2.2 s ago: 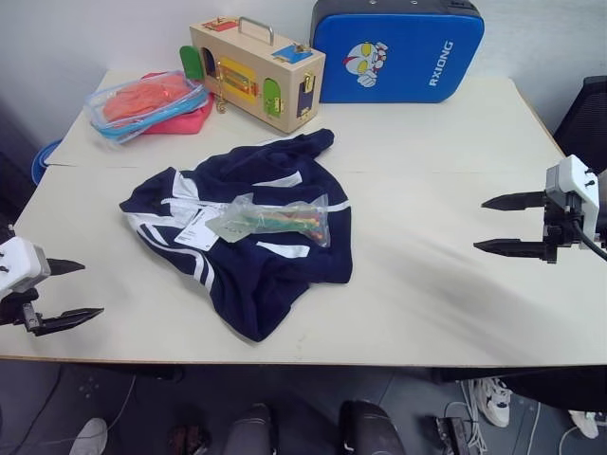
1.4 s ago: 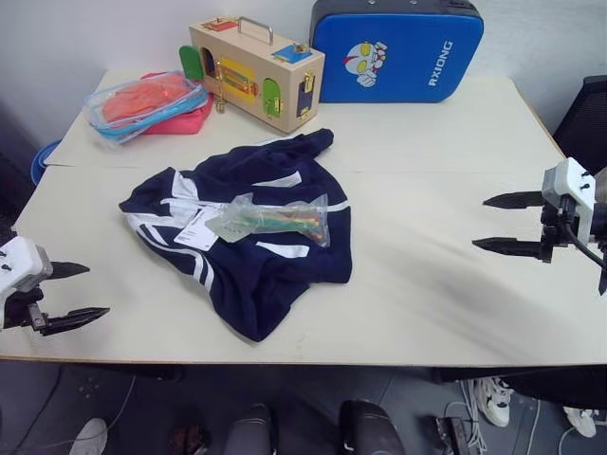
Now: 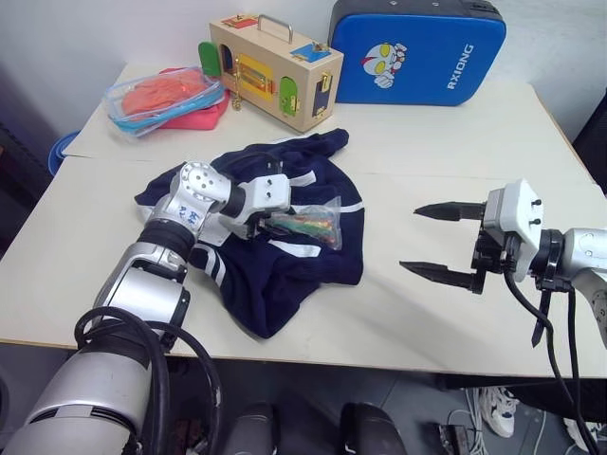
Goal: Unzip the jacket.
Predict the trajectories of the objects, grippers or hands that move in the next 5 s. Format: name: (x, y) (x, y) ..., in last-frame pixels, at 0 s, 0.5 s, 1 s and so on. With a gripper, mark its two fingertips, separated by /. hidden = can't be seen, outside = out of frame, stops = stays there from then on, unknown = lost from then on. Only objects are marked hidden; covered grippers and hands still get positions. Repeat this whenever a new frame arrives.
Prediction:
navy jacket with white stripes: (254, 227) (254, 227) (254, 227) (254, 227) (254, 227) (254, 227) (255, 227) (258, 227) (309, 258) (337, 278) (334, 279)
clear bag of colorful cable ties: (290, 223) (215, 205) (117, 222) (57, 268) (51, 276) (49, 280) (55, 275) stops
paper zipper tags: (215, 230) (215, 230) (215, 230) (215, 230) (215, 230) (215, 230) (216, 230) (221, 230) (276, 269) (305, 294) (300, 296)
left gripper: (292, 206)/(291, 233) (212, 207)/(212, 215) (115, 228)/(116, 233) (61, 271)/(67, 277) (92, 251)/(103, 275) (161, 215)/(164, 260) (186, 222)/(185, 251) (187, 242)/(187, 248) (222, 275)/(221, 282) (242, 293)/(238, 300) (232, 293)/(227, 319)
right gripper: (414, 211)/(398, 263) (391, 207)/(381, 259) (362, 208)/(359, 262) (343, 215)/(346, 271) (349, 230)/(352, 284) (350, 249)/(354, 298) (339, 252)/(341, 286) (341, 264)/(341, 271) (426, 304)/(426, 310) (469, 325)/(469, 336) (456, 305)/(459, 338)

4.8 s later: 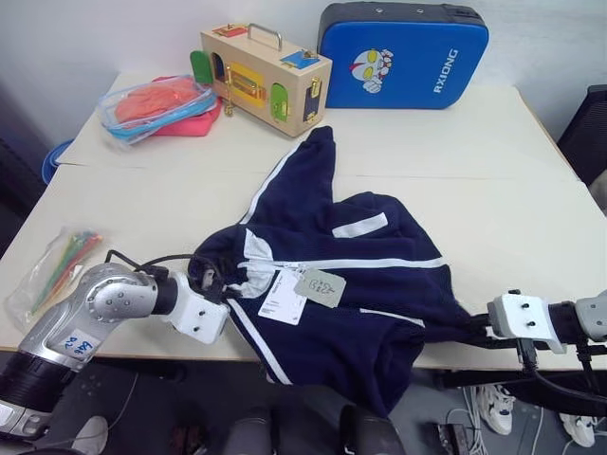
clear bag of colorful cable ties: (55, 275) (55, 275) (55, 275) (55, 275) (59, 272) (64, 268) (65, 267) (65, 267) (65, 267) (65, 267) (60, 270)
paper zipper tags: (300, 295) (300, 298) (300, 298) (300, 298) (310, 296) (324, 294) (343, 285) (364, 264) (367, 243) (366, 250) (360, 252)
left gripper: (239, 288)/(234, 299) (222, 300)/(216, 351) (263, 233)/(257, 276) (265, 239)/(256, 283) (295, 247)/(281, 288) (330, 246)/(312, 283) (342, 265)/(335, 278) (355, 251)/(353, 259) (356, 231)/(351, 256) (356, 230)/(350, 266) (291, 218)/(293, 262)
right gripper: (459, 321)/(459, 340) (451, 282)/(459, 336) (370, 264)/(371, 294) (357, 270)/(352, 300) (378, 262)/(372, 293) (393, 253)/(388, 284) (399, 252)/(395, 282) (405, 254)/(401, 286) (408, 253)/(404, 284) (407, 253)/(403, 282) (384, 258)/(373, 289)

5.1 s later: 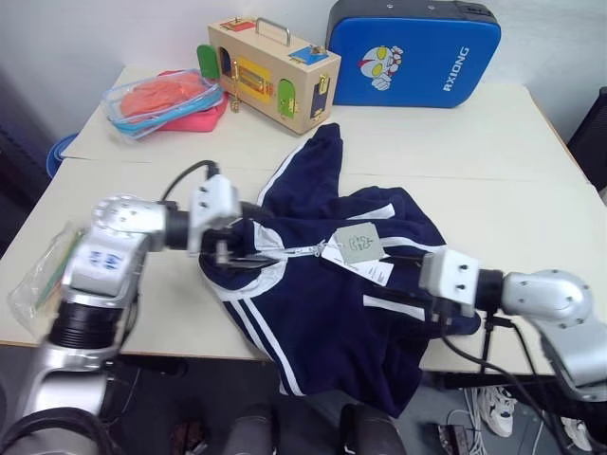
navy jacket with white stripes: (339, 275) (336, 274) (334, 273) (333, 273) (333, 273) (334, 272) (333, 271) (333, 271) (333, 271) (330, 271) (327, 272)
clear bag of colorful cable ties: (59, 270) (55, 272) (52, 274) (52, 274) (52, 274) (52, 274) (52, 274) (52, 274) (52, 274) (49, 282) (46, 289)
paper zipper tags: (358, 252) (359, 244) (356, 234) (361, 227) (360, 233) (360, 234) (361, 227) (366, 222) (371, 220) (380, 223) (395, 226)
left gripper: (275, 215)/(279, 261) (267, 219)/(269, 264) (274, 215)/(274, 259) (279, 217)/(279, 261) (280, 215)/(280, 259) (281, 214)/(282, 258) (283, 212)/(283, 257) (285, 216)/(285, 259) (283, 235)/(287, 267) (277, 245)/(281, 268) (272, 255)/(274, 270)
right gripper: (378, 260)/(366, 291) (361, 237)/(355, 269) (354, 220)/(346, 249) (356, 222)/(351, 246) (348, 228)/(346, 248) (350, 227)/(348, 243) (356, 216)/(353, 231) (356, 216)/(356, 222) (359, 216)/(360, 220) (371, 219)/(371, 223) (388, 222)/(389, 226)

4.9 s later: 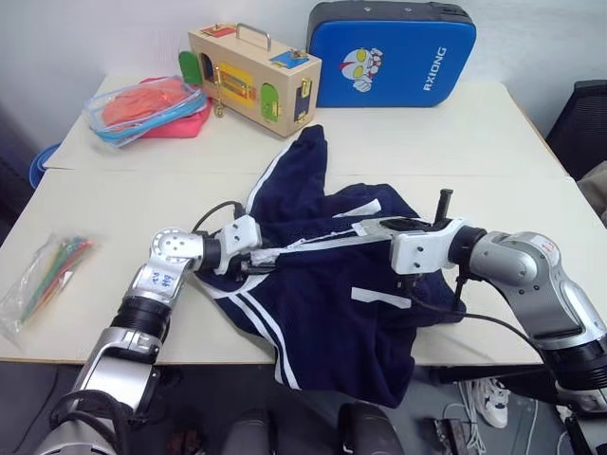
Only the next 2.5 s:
paper zipper tags: (387, 226) (430, 227) (500, 205) (551, 187) (543, 186) (478, 206)
left gripper: (273, 252)/(276, 268) (266, 266)/(267, 275) (262, 269)/(264, 277) (259, 271)/(261, 278) (231, 262)/(234, 277) (161, 240)/(168, 273)
right gripper: (379, 222)/(380, 226) (421, 223)/(422, 227) (494, 201)/(495, 206) (543, 184)/(543, 188) (561, 180)/(557, 192) (567, 195)/(554, 225)

